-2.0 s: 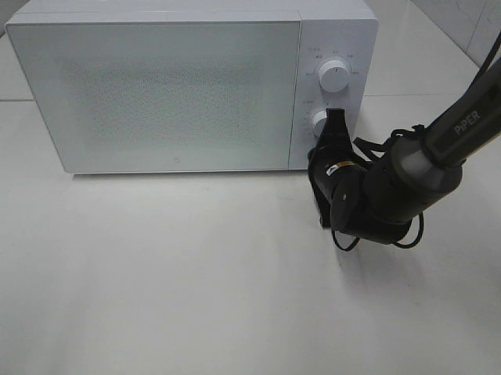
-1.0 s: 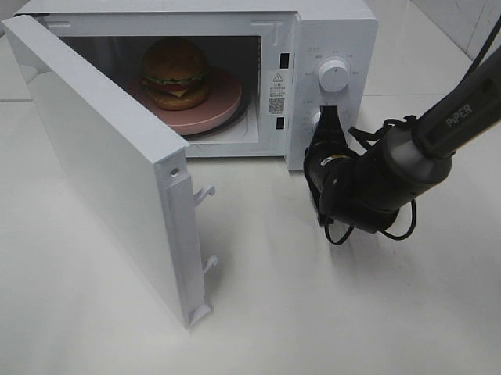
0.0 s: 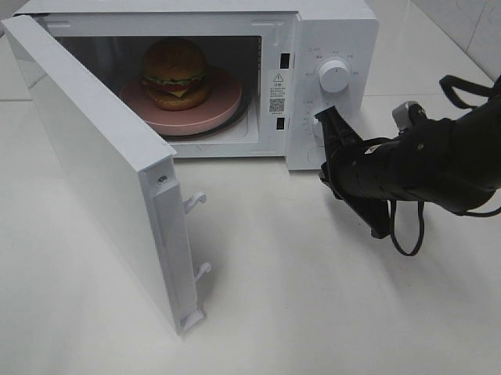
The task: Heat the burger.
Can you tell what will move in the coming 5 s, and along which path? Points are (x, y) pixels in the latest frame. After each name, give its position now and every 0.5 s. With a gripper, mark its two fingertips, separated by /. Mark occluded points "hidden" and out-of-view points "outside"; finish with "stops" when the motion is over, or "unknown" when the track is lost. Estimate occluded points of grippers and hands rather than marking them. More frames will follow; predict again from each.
right gripper: (324, 167)/(326, 173) (318, 199)/(321, 205) (330, 213)/(336, 216) (335, 189)/(344, 194) (338, 182)/(347, 182) (340, 179)/(347, 175) (337, 180)/(344, 176) (312, 166)/(318, 163) (276, 157)/(282, 155) (233, 155)/(239, 153) (217, 163)/(222, 162)

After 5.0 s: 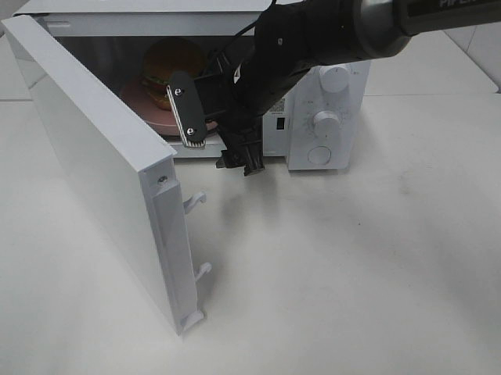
pink plate: (181, 100) (181, 100) (181, 100) (181, 100) (182, 104) (185, 113) (188, 119) (186, 119) (185, 119) (203, 136) (226, 147)
burger: (175, 74) (175, 74) (175, 74) (176, 75) (178, 78) (179, 85) (180, 89) (178, 87) (175, 86) (189, 104) (214, 113)
right gripper: (217, 163)/(222, 162) (199, 148)/(204, 155) (193, 129)/(200, 146) (191, 119)/(196, 138) (194, 125)/(197, 136) (200, 131)/(203, 139) (213, 134)/(215, 142) (218, 134)/(220, 141) (224, 132)/(226, 140) (249, 144)/(252, 153) (280, 152)/(282, 161)

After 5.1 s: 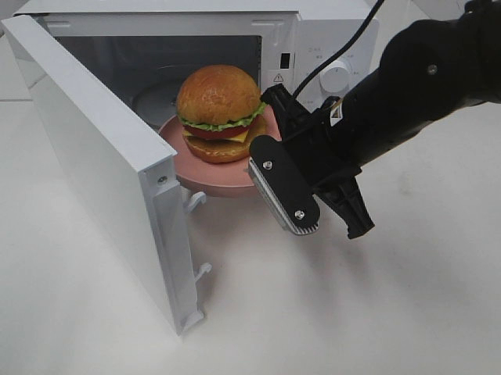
pink plate: (231, 148) (252, 153) (277, 161) (311, 170) (373, 180) (437, 178) (499, 173) hidden hidden hidden hidden
burger: (220, 114) (244, 116) (268, 121) (301, 127) (363, 133) (431, 135) (499, 137) hidden hidden hidden hidden
right gripper: (287, 154)/(289, 162) (317, 159)/(319, 168) (352, 166)/(354, 177) (393, 177)/(395, 187) (465, 188)/(467, 200) outside outside outside outside (499, 255)/(499, 267) (499, 265)/(499, 277)

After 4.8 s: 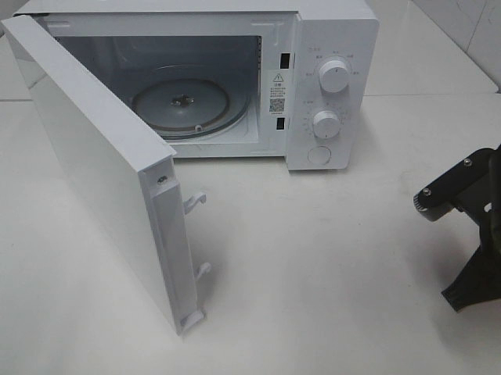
right gripper: (499, 262)/(499, 273) (499, 270)/(499, 281) (499, 277)/(499, 289) (499, 273)/(499, 295) (499, 259)/(499, 285) (499, 240)/(499, 268) outside outside outside outside outside

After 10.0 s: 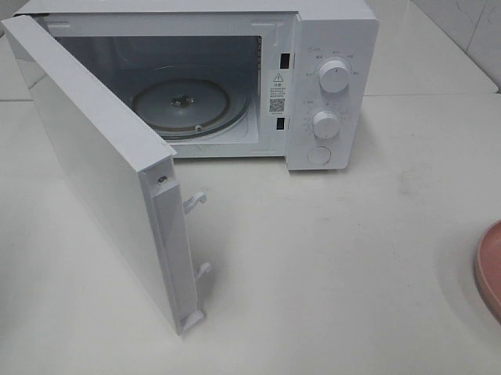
white microwave door: (102, 162) (102, 162) (102, 162) (118, 155) (139, 139) (148, 126) (156, 112) (159, 104) (160, 98) stops
left gripper: outside outside (16, 142)/(21, 146) (68, 137)/(73, 141) (118, 132)/(123, 135) (170, 118)/(176, 121) (223, 104)/(229, 107) (248, 95)/(255, 97) (267, 87)/(273, 89) (266, 87)/(272, 89) (250, 83)/(256, 85)

